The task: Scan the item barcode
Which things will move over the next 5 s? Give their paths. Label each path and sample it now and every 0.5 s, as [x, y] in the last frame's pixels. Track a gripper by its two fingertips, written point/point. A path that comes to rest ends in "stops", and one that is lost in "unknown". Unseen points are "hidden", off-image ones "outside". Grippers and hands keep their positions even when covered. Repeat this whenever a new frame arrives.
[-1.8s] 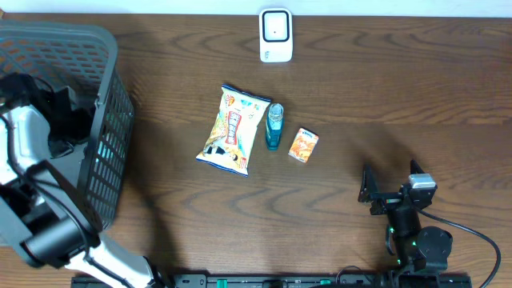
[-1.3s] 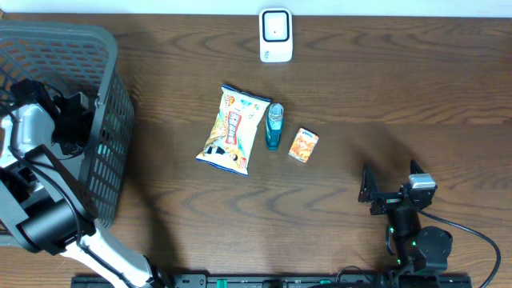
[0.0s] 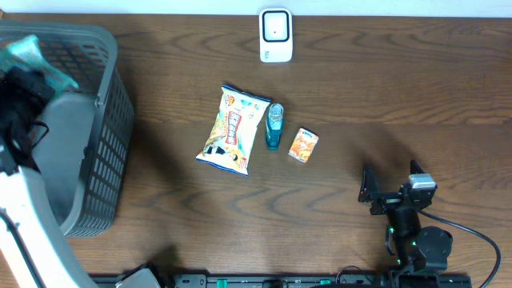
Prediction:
light teal packet: [37, 66] [139, 50] [246, 49] [318, 84] [347, 110] [331, 118] stops
robot's left gripper: [32, 74]/[34, 72] [102, 26]/[105, 25] [250, 49]/[252, 50] [321, 89]/[324, 90] [339, 104]/[342, 105] [321, 118]/[324, 118] [315, 119]/[332, 120] [320, 104]/[340, 108] [291, 48]/[326, 65] [211, 7]/[259, 25] [191, 11]/[237, 30]

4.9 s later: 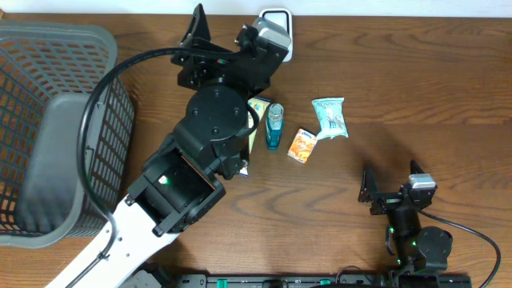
robot's left gripper: [198, 10]/[243, 29] [105, 36]/[167, 46] [34, 110]/[103, 110] [56, 139]/[119, 145] [94, 141]/[152, 158] [83, 183]/[144, 202] [72, 224]/[136, 245] [63, 253]/[129, 274] outside outside/[66, 261] outside
robot's right gripper: [366, 164]/[409, 161] [366, 164]/[409, 161] [366, 164]/[409, 161] [365, 164]/[407, 161] [346, 173]/[370, 167] [336, 185]/[359, 169] [339, 168]/[368, 156] [340, 175]/[371, 161] [344, 170]/[378, 159] [347, 155]/[383, 156] [330, 140]/[368, 141]

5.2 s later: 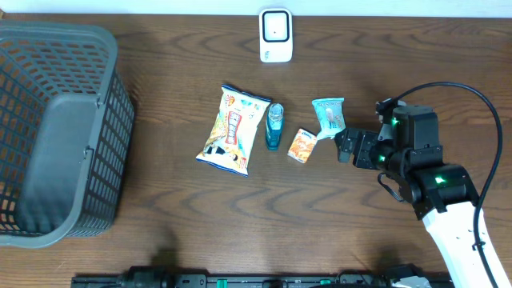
robot's left gripper: outside [90, 184]/[141, 192] [123, 164]/[165, 171] [126, 167]/[166, 172] [128, 169]/[168, 173] [132, 168]/[171, 172] [154, 168]/[188, 175] [158, 175]/[191, 181] [162, 187]/[193, 192] stops
robot's right gripper: [337, 137]/[376, 143] [339, 138]/[374, 152] [339, 125]/[339, 125] [327, 127]/[327, 127] [326, 130]/[326, 130] [346, 123]/[351, 125] [338, 132]/[359, 140] [335, 136]/[363, 145] [333, 133]/[364, 141] [328, 113]/[362, 117] [339, 119]/[358, 124]

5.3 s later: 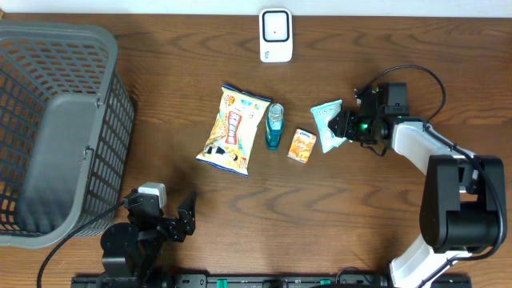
light teal packet: [330, 126] [334, 143] [338, 160] [341, 175] [341, 176] [340, 177] [339, 178] [339, 175] [339, 168] [344, 153] [352, 126]
robot's left gripper: [162, 188]/[193, 192] [166, 207]/[196, 209] stops
robot's right gripper: [330, 124]/[345, 127] [329, 128]/[329, 128] [342, 161]/[342, 161] [338, 182]/[338, 182] [336, 187]/[336, 187] [337, 185]/[337, 185] [336, 184]/[336, 184] [335, 177]/[335, 177] [338, 177]/[338, 177] [339, 155]/[339, 155] [357, 119]/[357, 119]

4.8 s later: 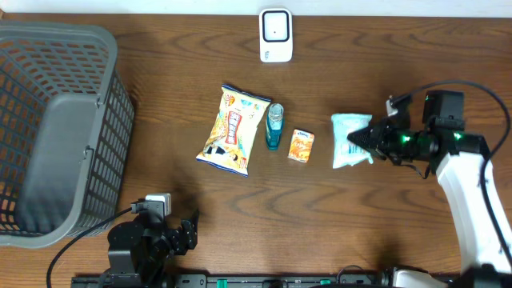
light teal packet: [352, 140] [351, 105] [331, 79] [291, 47] [272, 43] [275, 42] [275, 42] [299, 50] [386, 54] [440, 99] [483, 155]
robot's right gripper: [351, 137]/[351, 137] [359, 95]/[359, 95] [329, 74]/[329, 74] [288, 25]/[288, 25] [273, 40]/[273, 40] [278, 38]/[278, 38] [279, 39]/[279, 39] [301, 48]/[301, 48] [396, 62]/[396, 62] [497, 96]/[497, 96] outside

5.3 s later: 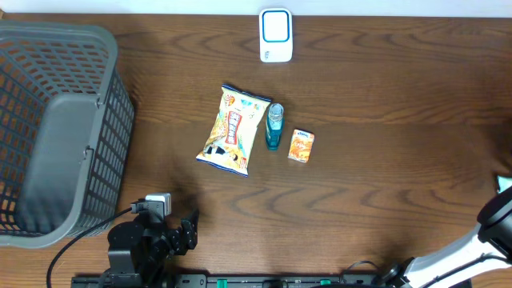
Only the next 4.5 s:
light teal packet: [508, 189] [508, 197] [507, 204] hidden hidden [507, 204] stops
small blue bottle: [274, 126] [274, 126] [274, 126] [274, 126] hidden hidden [274, 126] [281, 115] [283, 110] [283, 110]
robot's right gripper: outside outside outside [429, 130]/[433, 134] [307, 137]/[326, 135] [271, 150]/[300, 141] [268, 143]/[295, 127] [276, 148]/[296, 132] [268, 148]/[295, 131] [276, 157]/[293, 144]

